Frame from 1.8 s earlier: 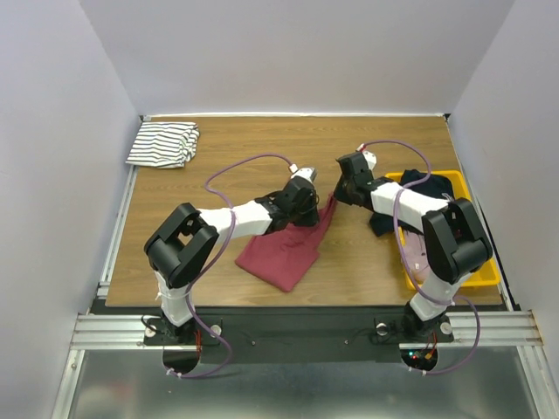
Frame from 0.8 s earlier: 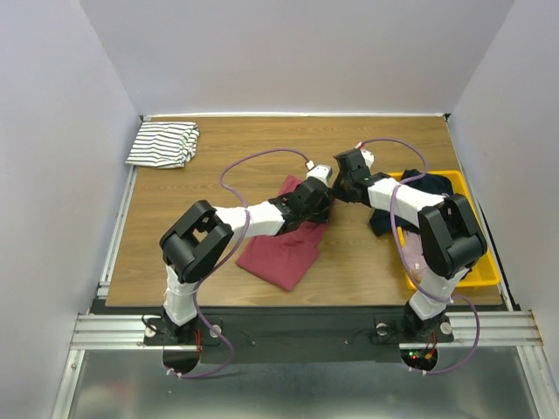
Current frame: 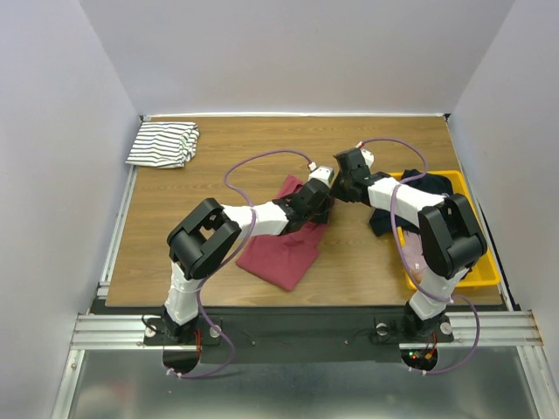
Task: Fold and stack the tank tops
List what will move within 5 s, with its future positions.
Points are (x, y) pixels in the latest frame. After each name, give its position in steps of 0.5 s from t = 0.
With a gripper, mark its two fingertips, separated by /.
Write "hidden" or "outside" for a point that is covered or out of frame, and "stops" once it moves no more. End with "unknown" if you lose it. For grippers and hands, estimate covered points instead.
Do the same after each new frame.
robot's left gripper: (321, 211)/(330, 213) (326, 213)/(327, 213) (323, 211)/(324, 211) (320, 208)/(321, 208) (320, 208)/(320, 208) (319, 207)/(320, 207) (318, 206)/(319, 207) (318, 208)/(321, 208) (312, 198)/(322, 198) (238, 237)/(252, 227) (240, 265)/(250, 252)
robot's right gripper: (334, 193)/(334, 193) (333, 192)/(333, 192) (333, 186)/(340, 190) (335, 189)/(340, 191) (329, 192)/(337, 195) (329, 193)/(332, 194) (339, 199)/(339, 199) (343, 198)/(350, 201) (340, 192)/(346, 195) (292, 247)/(307, 242) (282, 285)/(296, 271)

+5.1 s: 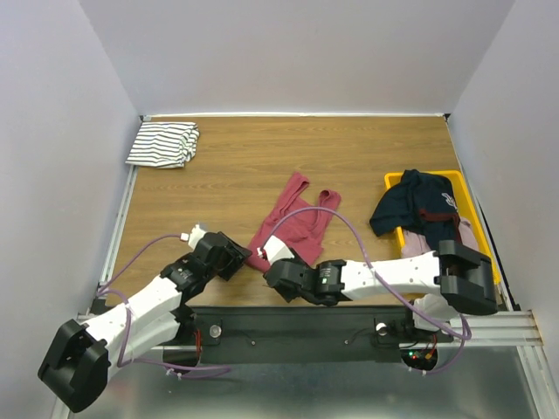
maroon tank top: (292, 234) (291, 232) (280, 236) (247, 243) (266, 243) (288, 241) (309, 240) (322, 239) stops
robot's left gripper: (241, 264)/(250, 251) (243, 260)/(249, 253) (229, 240)/(229, 240) (208, 206)/(208, 206) (247, 203)/(248, 202) (296, 196)/(296, 196) (327, 207)/(327, 207) (338, 202)/(353, 198) (288, 205)/(300, 197) (285, 220)/(298, 214) (290, 237)/(303, 231)
robot's right gripper: (282, 285)/(294, 271) (290, 287)/(298, 277) (263, 278)/(263, 277) (223, 271)/(224, 271) (265, 261)/(266, 261) (304, 253)/(305, 253) (333, 257)/(335, 257) (340, 254)/(361, 257) (343, 225)/(364, 230) (335, 224)/(343, 225) (351, 240)/(351, 240)

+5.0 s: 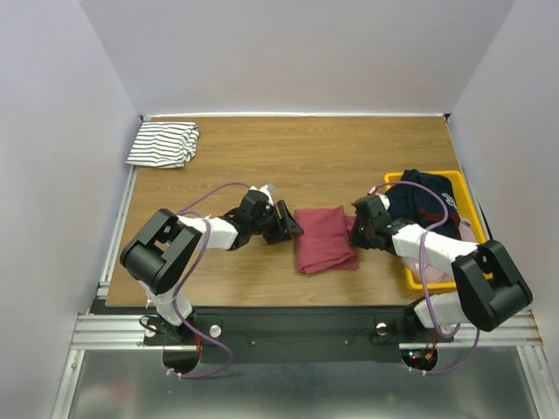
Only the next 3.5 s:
maroon tank top: (324, 239) (326, 238) (286, 194) (243, 159) (204, 142) (177, 137) (168, 139) (166, 139)
robot's left gripper: (290, 237)/(303, 231) (302, 234)/(306, 232) (278, 193)/(280, 192) (219, 143)/(221, 143) (182, 122)/(184, 122) (152, 127)/(154, 126) (143, 140)/(162, 129) (223, 132)/(246, 123)
robot's right gripper: (351, 240)/(351, 240) (346, 239)/(347, 240) (325, 202)/(345, 208) (320, 207)/(340, 210) (319, 211)/(339, 214) (319, 215)/(339, 218) (318, 215)/(341, 218) (322, 201)/(348, 206)

